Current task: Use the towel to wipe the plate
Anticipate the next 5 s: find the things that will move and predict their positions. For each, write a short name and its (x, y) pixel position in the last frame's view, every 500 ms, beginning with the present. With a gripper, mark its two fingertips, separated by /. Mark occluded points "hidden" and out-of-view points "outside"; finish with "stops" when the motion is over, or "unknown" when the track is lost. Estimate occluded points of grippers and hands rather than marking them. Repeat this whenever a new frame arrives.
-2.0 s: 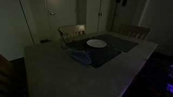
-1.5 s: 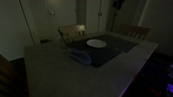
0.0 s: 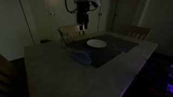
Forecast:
blue towel: (81, 57) (81, 57) (81, 57) (81, 57) (81, 56) (81, 56) (81, 55) (83, 52) (91, 46) (95, 41) (98, 40)
gripper: (86, 29)/(82, 30) (85, 34)/(79, 37) (85, 37)/(79, 39) (80, 47)/(77, 52) (79, 50)/(77, 57) (81, 50)/(79, 57) (79, 53)/(78, 56) (82, 52)/(81, 53) (91, 45)/(90, 46) (94, 40)/(94, 41) (98, 38)/(98, 39)

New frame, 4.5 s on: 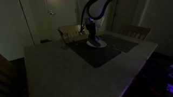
blue towel: (95, 41) (98, 39) (101, 41) (102, 43) (100, 43) (96, 43) (93, 42) (92, 42) (94, 42) (98, 42) (100, 43)
gripper: (94, 40)/(94, 41) (98, 38)/(97, 39) (101, 40)/(101, 41) (102, 43)/(101, 44) (100, 44)/(99, 44) (96, 43)/(95, 44) (92, 43)/(92, 44) (91, 43)/(90, 43) (94, 43)/(93, 43) (98, 44)/(97, 44) (100, 44)/(99, 44)

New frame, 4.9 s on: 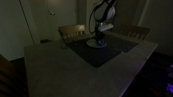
blue towel: (101, 42) (95, 43) (90, 44) (91, 43) (95, 43) (99, 43) (96, 44) (90, 45) (84, 46) (77, 48) (76, 52)
white plate: (96, 43) (96, 44) (96, 44) (96, 44) (97, 44) (97, 44) (95, 45) (93, 45) (92, 46) stops
gripper: (101, 44)/(100, 44) (94, 46)/(94, 46) (89, 45)/(88, 45) (90, 44)/(90, 44) (95, 42)/(94, 43) (99, 43)/(98, 44) (100, 45)/(99, 45) (92, 45)/(91, 46) (83, 46)/(82, 46) (76, 46)/(75, 46) (76, 52)/(75, 53)

